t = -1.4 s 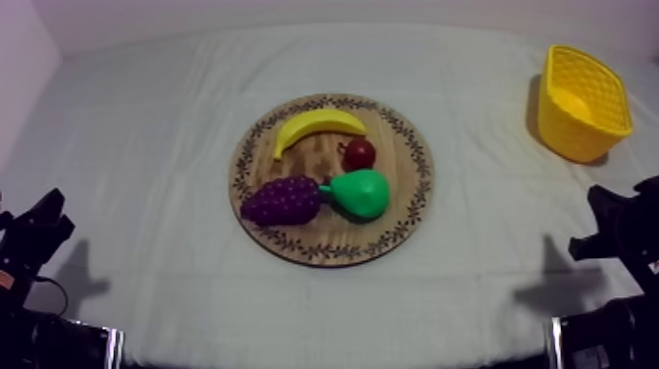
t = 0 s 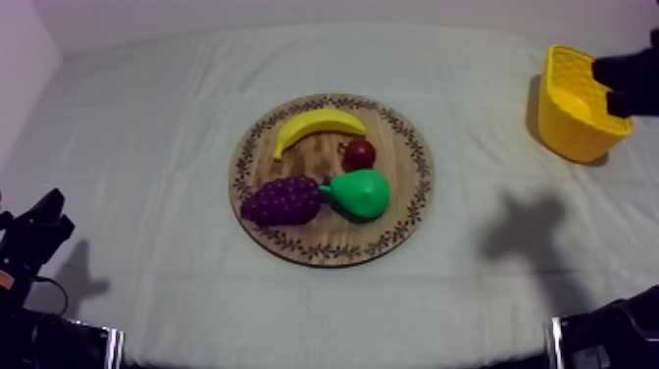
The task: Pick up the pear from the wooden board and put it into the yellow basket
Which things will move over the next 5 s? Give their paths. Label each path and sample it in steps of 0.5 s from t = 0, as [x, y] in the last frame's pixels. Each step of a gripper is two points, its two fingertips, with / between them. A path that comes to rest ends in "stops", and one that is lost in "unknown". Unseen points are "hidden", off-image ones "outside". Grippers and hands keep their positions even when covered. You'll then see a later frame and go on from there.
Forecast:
green toy pear: [359, 194] [359, 194] [359, 194] [359, 194] [359, 194] [357, 199] [361, 190] [404, 104] [485, 50] [576, 46] [578, 66]
robot's right gripper: [592, 61]/[593, 61] [510, 31]/[512, 29] [428, 84]/[433, 71] [414, 126]/[427, 81] [382, 177]/[396, 133] [358, 215]/[371, 170] [357, 218]/[367, 185] [382, 142]/[397, 115] [488, 28]/[516, 20] [545, 52]/[579, 53] [550, 44]/[595, 47]

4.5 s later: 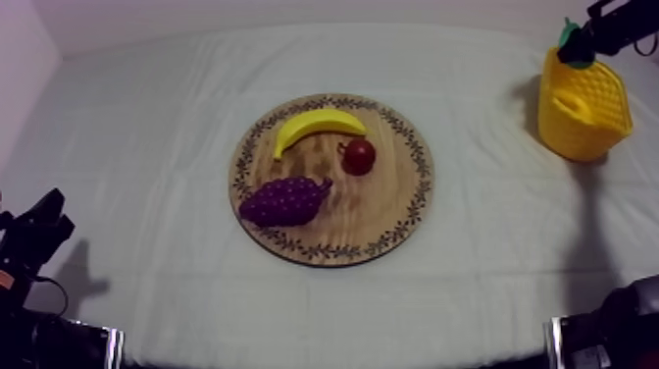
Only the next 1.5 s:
green toy pear: [576, 46] [578, 66] [580, 85] [581, 97]
robot's right gripper: [545, 52]/[579, 53] [550, 44]/[595, 47] [604, 66]/[612, 66] [599, 148]/[600, 148]

